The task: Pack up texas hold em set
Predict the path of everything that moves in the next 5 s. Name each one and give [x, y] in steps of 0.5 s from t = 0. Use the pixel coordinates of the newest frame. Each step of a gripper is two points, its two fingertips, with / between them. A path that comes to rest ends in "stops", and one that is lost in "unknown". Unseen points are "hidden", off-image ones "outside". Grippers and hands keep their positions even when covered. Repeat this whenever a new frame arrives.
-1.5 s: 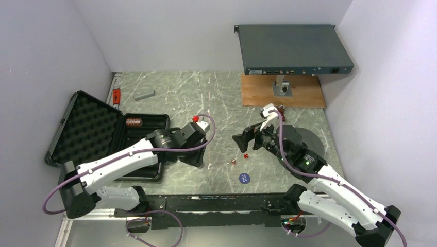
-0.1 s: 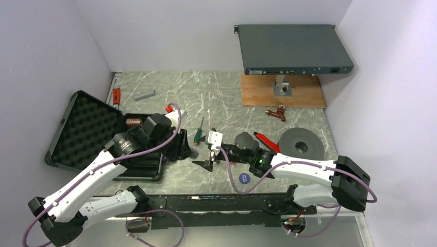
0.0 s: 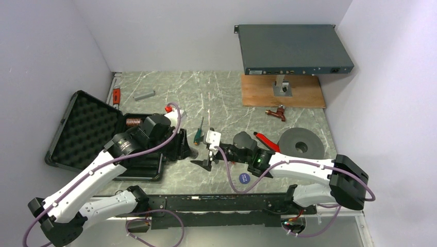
black poker case: [111, 138] [111, 138] [111, 138] [111, 138] [111, 138] [111, 138] [111, 138] [111, 138] [111, 138] [113, 138] [122, 137]
red-brown chip stack: [134, 123] [134, 123] [134, 123] hidden [134, 123] [134, 123] hidden [134, 123] [134, 123] [137, 123] [149, 124]
red die: hidden hidden hidden hidden [143, 141] hidden [143, 141] hidden hidden hidden [154, 144]
robot's left gripper: [184, 151]/[191, 153] [181, 149]/[188, 151] [180, 150]/[187, 151] [161, 141]/[181, 146] [132, 139]/[156, 143] [120, 138]/[146, 139] [113, 133]/[138, 129] [120, 140]/[143, 135] [123, 143]/[145, 139] stops
robot's right gripper: [190, 162]/[195, 141] [185, 161]/[188, 145] [185, 157]/[187, 148] [186, 160]/[187, 151] [169, 150]/[171, 141] [160, 145]/[163, 137] [155, 137]/[158, 129] [153, 130]/[156, 123] [157, 127]/[159, 120] [160, 127]/[161, 120] [172, 133]/[174, 126]

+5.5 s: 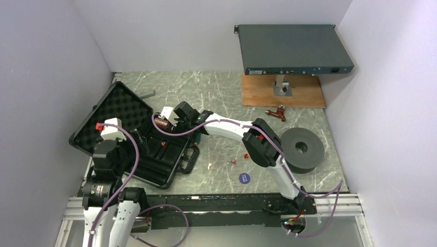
black poker case: [135, 136] [141, 136] [147, 136] [147, 137] [154, 139] [157, 139] stops
red-brown chip stack: [161, 123] [169, 124] [177, 126] [178, 130] [185, 134] [188, 135] [190, 135] [190, 135] [190, 135] hidden [190, 135]
red die: [164, 144] [170, 145] [176, 146] [174, 151] [176, 155] [178, 156] [179, 156] [180, 156] [180, 156] hidden hidden
green-handled screwdriver: [199, 132] [207, 134] [210, 132] hidden hidden [211, 132] [211, 132] [211, 132] [211, 132] hidden [211, 132]
robot's left gripper: [123, 143]/[144, 138] [123, 143]/[144, 138] [123, 143]/[145, 138] [123, 143]/[145, 138] [123, 143]/[144, 138] [124, 143]/[145, 138] [124, 143]/[145, 138] [125, 143]/[146, 138] [141, 137]/[159, 136] [184, 133]/[199, 141] [212, 144]/[225, 153]
robot's right gripper: [184, 134]/[186, 128] [192, 140]/[198, 130] [197, 143]/[205, 134] [194, 151]/[204, 144] [199, 161]/[209, 155] [199, 163]/[210, 156] [203, 160]/[218, 150] [218, 146]/[238, 139] [238, 147]/[259, 145] [245, 137]/[265, 137] [261, 116]/[283, 122]

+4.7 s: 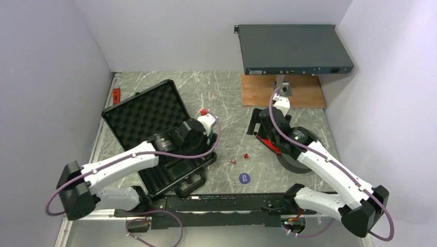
robot's left gripper: [200, 139]/[213, 148] [221, 146]/[233, 154] [225, 155]/[235, 160] [228, 158]/[236, 162] [230, 160]/[237, 163] [229, 160]/[235, 163] [231, 160]/[236, 163] [231, 161]/[235, 163] [233, 160]/[236, 162] [231, 158]/[234, 160] [226, 146]/[229, 148]
robot's right gripper: [251, 126]/[272, 130] [269, 109]/[290, 117] [273, 105]/[295, 114] [270, 108]/[292, 116] [268, 110]/[290, 117] [267, 111]/[289, 118] [266, 112]/[288, 119] [266, 112]/[288, 119] [266, 113]/[288, 119] [267, 113]/[288, 120] [270, 112]/[291, 120]

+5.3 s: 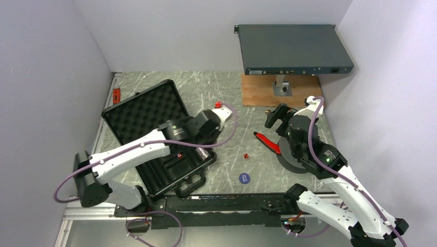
robot's left gripper: [212, 140]/[215, 142] [184, 145]/[187, 147] [173, 151]/[175, 153] [172, 155]/[174, 157] [172, 158]/[174, 160] [175, 157]/[177, 159] [178, 156]/[180, 158] [178, 155]/[180, 158] [177, 150]/[182, 156] [171, 137]/[185, 150] [152, 135]/[171, 143]
robot's right gripper: [270, 113]/[291, 121] [267, 115]/[288, 122] [265, 117]/[286, 124] [264, 118]/[286, 124] [264, 118]/[285, 125] [264, 119]/[285, 125] [264, 120]/[285, 126] [264, 120]/[285, 126] [264, 120]/[285, 126] [263, 121]/[284, 127] [252, 140]/[272, 142]

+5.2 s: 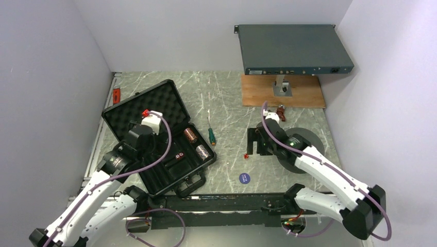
robot's left gripper: [141, 136]/[163, 141] [130, 135]/[154, 136] [132, 135]/[156, 137] [134, 135]/[157, 137] [134, 135]/[157, 137] [135, 135]/[158, 137] [135, 135]/[158, 137] [135, 135]/[158, 138] [134, 135]/[157, 137] [125, 141]/[149, 138] [116, 144]/[140, 139]
robot's right gripper: [248, 148]/[268, 148] [243, 156]/[262, 155] [243, 155]/[258, 155] [244, 156]/[252, 156] [243, 155]/[250, 155] [244, 154]/[249, 154] [244, 155]/[249, 154] [244, 154]/[247, 154] [235, 147]/[238, 146] [210, 136]/[213, 135] [181, 145]/[184, 143]

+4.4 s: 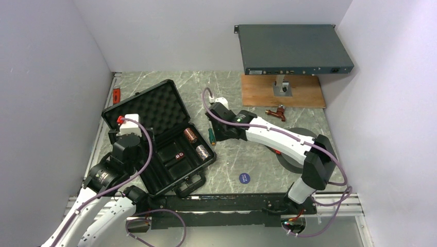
robot's left gripper: [127, 139]/[151, 138] [119, 142]/[142, 138] [112, 147]/[135, 141] stops
robot's right gripper: [217, 137]/[221, 136] [185, 143]/[188, 141] [173, 152]/[176, 150] [169, 157]/[172, 155] [169, 159]/[172, 157] [170, 161]/[173, 159] [170, 161]/[173, 159] [170, 161]/[173, 159] [165, 163]/[175, 157] [161, 163]/[175, 156] [160, 154]/[179, 145]

